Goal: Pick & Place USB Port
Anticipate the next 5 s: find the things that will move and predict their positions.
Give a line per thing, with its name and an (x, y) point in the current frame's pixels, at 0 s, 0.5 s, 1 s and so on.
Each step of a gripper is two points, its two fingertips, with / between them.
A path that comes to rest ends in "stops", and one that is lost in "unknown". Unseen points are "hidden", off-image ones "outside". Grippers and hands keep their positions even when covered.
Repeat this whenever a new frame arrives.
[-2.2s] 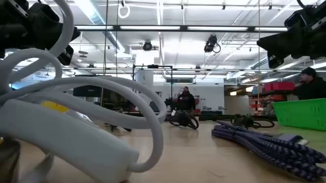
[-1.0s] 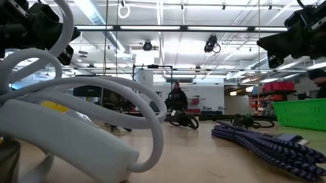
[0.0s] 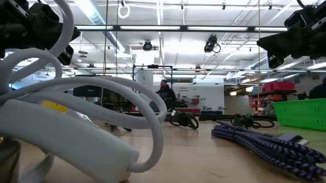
green braided USB cable: (251, 118) (251, 118) (251, 118) (251, 118) (251, 118) (251, 118) (251, 118) (251, 118) (251, 118) (251, 118) (249, 98)
robot's left gripper: (79, 34)/(77, 31) (80, 32)/(77, 28) (82, 33)/(80, 30) (87, 38)/(85, 35) (90, 43)/(89, 41) stops
robot's right gripper: (260, 41)/(258, 43) (260, 41)/(258, 43) (254, 40)/(253, 42) (255, 18)/(255, 20) (237, 53)/(238, 53) (236, 88)/(245, 87) (240, 108)/(250, 106) (244, 117)/(255, 115) (246, 123)/(258, 121) (250, 125)/(252, 124) (246, 103)/(246, 102)

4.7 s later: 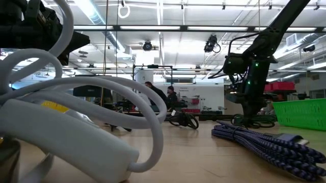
green braided USB cable: (252, 118) (248, 84) (277, 51) (298, 60) (307, 88) (307, 94) (307, 97) (306, 97) (304, 96) (297, 99) (285, 101)
robot's right gripper: (249, 123)/(250, 123) (241, 85)/(242, 85) (264, 57)/(264, 57) (289, 68)/(290, 68) (305, 90)/(306, 90) (304, 95)/(310, 95) (300, 96)/(312, 94) (300, 98)/(310, 97) (300, 101)/(301, 101) (293, 100)/(297, 99) (272, 94)/(279, 94)

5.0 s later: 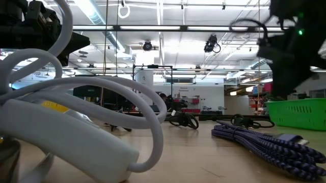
green braided USB cable: hidden hidden hidden hidden hidden hidden hidden (303, 101) (285, 72) (294, 72) (298, 85)
robot's right gripper: (272, 94)/(279, 94) (274, 64)/(274, 70) outside outside outside outside outside outside (263, 66)/(263, 66) (278, 66)/(278, 66) (291, 80)/(291, 80)

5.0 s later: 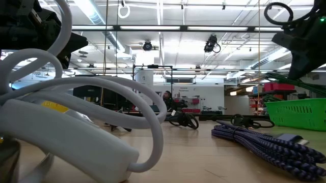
green braided USB cable: (298, 85) (295, 91) (292, 97) (289, 102) stops
black USB cable: (215, 117) (215, 117) (215, 117) (215, 117) (215, 117) (215, 117) (215, 117) (215, 117) (215, 117) (204, 92) (187, 49)
robot's left gripper: (87, 44)/(86, 41) (87, 45)/(86, 42) (87, 45)/(86, 42) (88, 46)/(87, 43) (88, 46)/(87, 43) (88, 46)/(87, 43) (88, 46)/(87, 44) (88, 46)/(87, 44) (88, 46)/(87, 44) (88, 40)/(87, 37) (108, 20)/(106, 11)
robot's right gripper: (291, 80)/(291, 80) (294, 82)/(294, 82) (289, 81)/(294, 81) (244, 62)/(247, 61) (218, 87)/(221, 87) (215, 115)/(218, 114) (214, 117)/(216, 115) (217, 118)/(218, 118) (219, 124)/(220, 123) (202, 94)/(202, 94) (174, 31)/(174, 31)

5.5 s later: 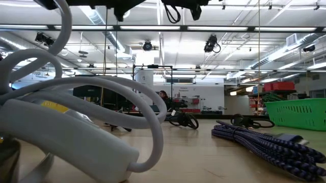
black USB cable: (170, 6) (169, 2) (169, 1) (151, 7) (114, 25) (56, 60) (34, 81) (34, 93) hidden hidden hidden
robot's left gripper: outside outside outside outside (110, 24)/(110, 23) (58, 61)/(59, 61) (44, 83)/(45, 82) (39, 89)/(42, 88) (39, 90)/(42, 89) (55, 80)/(60, 78) (84, 67)/(84, 69)
robot's right gripper: (167, 0)/(167, 0) outside outside outside/(169, 6) (183, 27)/(186, 30) (184, 29)/(187, 31) (185, 30)/(187, 31) (185, 32)/(187, 33) stops

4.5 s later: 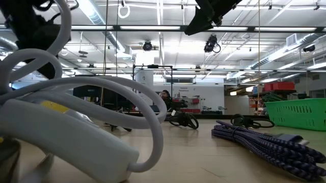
robot's left gripper: (55, 80)/(60, 78) (84, 67)/(84, 69) (96, 95)/(93, 99) (100, 113)/(93, 117) (99, 115)/(93, 119) (85, 117)/(79, 121) (75, 118)/(68, 121) (98, 106)/(91, 109) (108, 109)/(102, 112) (107, 114)/(101, 116) (103, 119)/(102, 119)

